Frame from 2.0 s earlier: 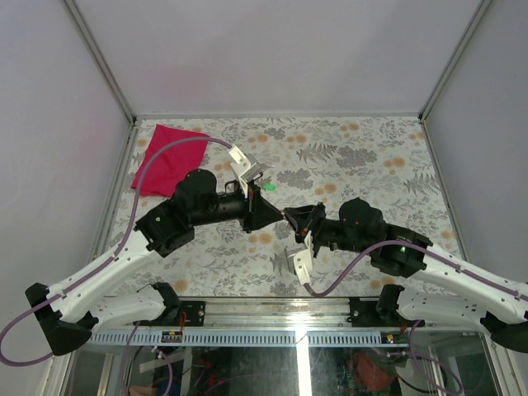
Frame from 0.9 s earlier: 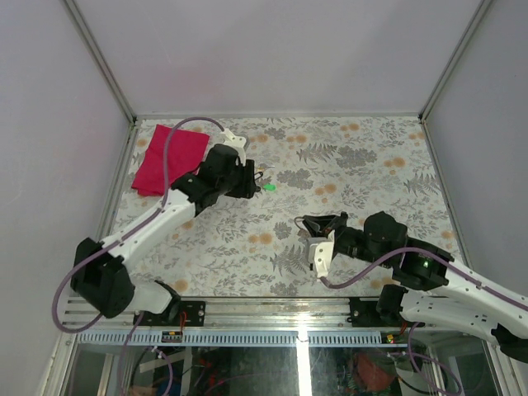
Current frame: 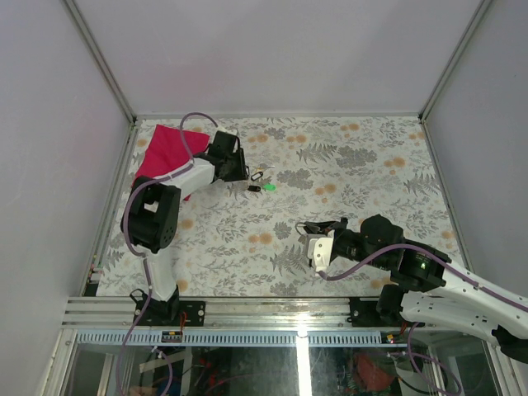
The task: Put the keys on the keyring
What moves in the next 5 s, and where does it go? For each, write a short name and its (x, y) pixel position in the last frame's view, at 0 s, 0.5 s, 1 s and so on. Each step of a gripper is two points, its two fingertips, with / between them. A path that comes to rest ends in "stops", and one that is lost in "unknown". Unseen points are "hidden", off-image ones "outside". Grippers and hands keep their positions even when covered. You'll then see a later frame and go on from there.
large wire keyring with clips: (302, 229) (302, 229) (302, 229) (303, 228) (306, 225) (306, 226) (306, 223) (305, 219) (301, 220) (307, 225) (307, 235)
key with black-framed white tag: (246, 174) (246, 174) (246, 174) (246, 174) (246, 174) (246, 175) (253, 185) (266, 219) (271, 226) (276, 245) (278, 251)
robot's left gripper: (238, 176)/(244, 175) (239, 177)/(244, 175) (240, 175)/(245, 173) (238, 175)/(243, 173) (241, 173)/(242, 173) (239, 170)/(239, 170) (256, 173)/(256, 173) (268, 211)/(268, 211) (272, 219)/(272, 219) (278, 241)/(279, 241) (276, 235)/(280, 239)

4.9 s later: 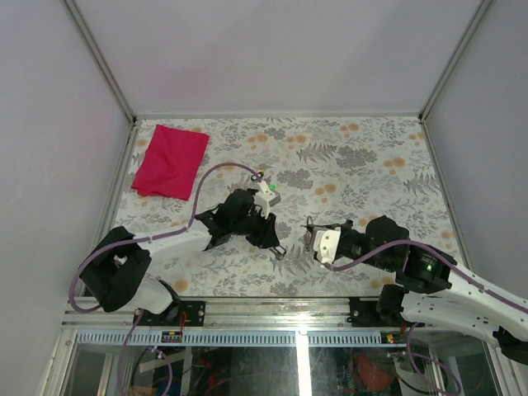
large wire keyring with clips: (309, 232) (300, 248) (290, 253) (286, 253) (282, 252) (282, 252) (281, 251) (284, 235) (284, 222) stops
robot's left gripper: (276, 238)/(280, 242) (268, 213)/(273, 225) (273, 223)/(274, 238) (276, 230)/(275, 244) (279, 232)/(277, 243) (279, 236)/(279, 242) (279, 238)/(279, 238) (281, 222)/(281, 222) (280, 209)/(280, 209) stops
robot's right gripper: (308, 226)/(308, 226) (298, 239)/(298, 239) (286, 242)/(286, 242) (285, 243)/(285, 243) (282, 241)/(282, 241) (280, 240)/(280, 240) (279, 240)/(280, 237) (290, 232)/(297, 216) (280, 225)/(288, 207) (277, 219)/(282, 207) (278, 212)/(280, 208)

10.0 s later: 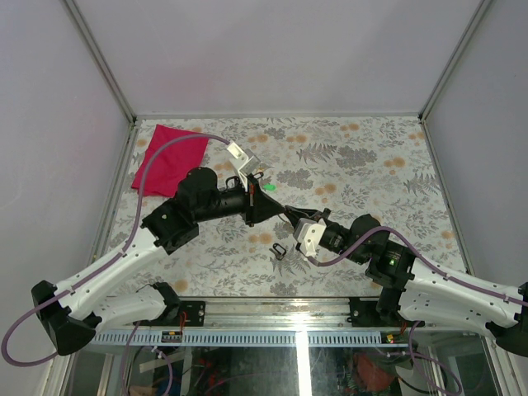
large wire keyring with clips: (286, 217) (286, 217) (286, 218) (285, 219) (284, 219) (283, 220) (283, 221) (287, 222) (297, 225) (307, 229) (313, 230)
robot's left gripper: (284, 207)/(284, 207) (283, 206)/(284, 206) (283, 205)/(283, 205) (283, 205)/(283, 205) (282, 205)/(283, 205) (282, 205)/(283, 205) (280, 203)/(284, 207) (275, 200)/(279, 204) (271, 218)/(276, 220) (276, 244)/(284, 246) (278, 251)/(287, 253)
robot's right gripper: (284, 209)/(284, 208) (283, 210)/(285, 206) (284, 211)/(287, 204) (283, 209)/(285, 205) (283, 208)/(283, 207) (283, 208)/(283, 207) (283, 210)/(284, 210) (287, 213)/(287, 213) (301, 221)/(302, 220) (312, 223)/(312, 223) (312, 223)/(312, 223)

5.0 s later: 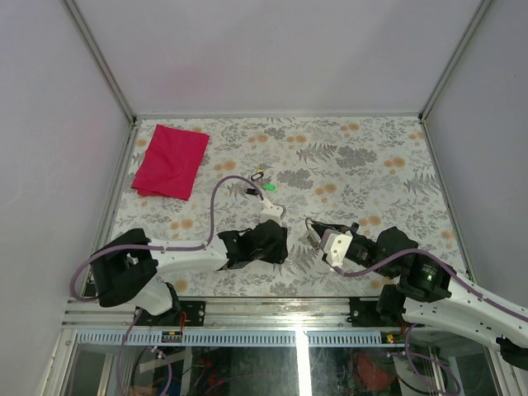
large wire keyring with clips: (313, 230) (312, 231) (312, 232) (311, 233) (309, 235) (307, 238) (302, 244) (301, 246) (301, 246) (301, 246) (303, 239)
robot's left gripper: (278, 251)/(287, 253) (280, 250)/(286, 252) (283, 252)/(283, 252) (283, 251)/(284, 252) (273, 237)/(283, 243) (282, 218)/(287, 228) (292, 231)/(295, 244) (296, 236)/(297, 244) (298, 240)/(298, 241) (300, 238)/(300, 238) (302, 229)/(302, 229)
robot's right gripper: (312, 224)/(312, 223) (311, 224)/(311, 224) (310, 224)/(310, 224) (310, 224)/(310, 224) (310, 224)/(310, 224) (303, 234)/(303, 234) (300, 238)/(300, 238) (299, 238)/(299, 238) (298, 240)/(298, 240) (301, 241)/(304, 231) (307, 239)/(315, 219)

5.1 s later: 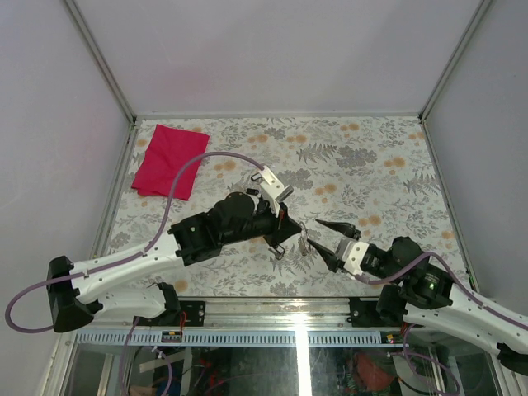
robot's left gripper: (302, 227)/(302, 228) (304, 222)/(304, 222) (304, 222)/(304, 222) (305, 222)/(305, 222) (305, 222)/(305, 222) (305, 222)/(305, 222) (305, 222)/(305, 222) (301, 218)/(305, 222) (298, 214)/(302, 217) (301, 222)/(305, 225) (299, 220)/(304, 225)
robot's right gripper: (307, 239)/(314, 221) (299, 238)/(304, 222) (303, 228)/(307, 217) (301, 224)/(303, 218) (301, 221)/(302, 219) (301, 222)/(303, 217) (302, 220)/(303, 219) stops

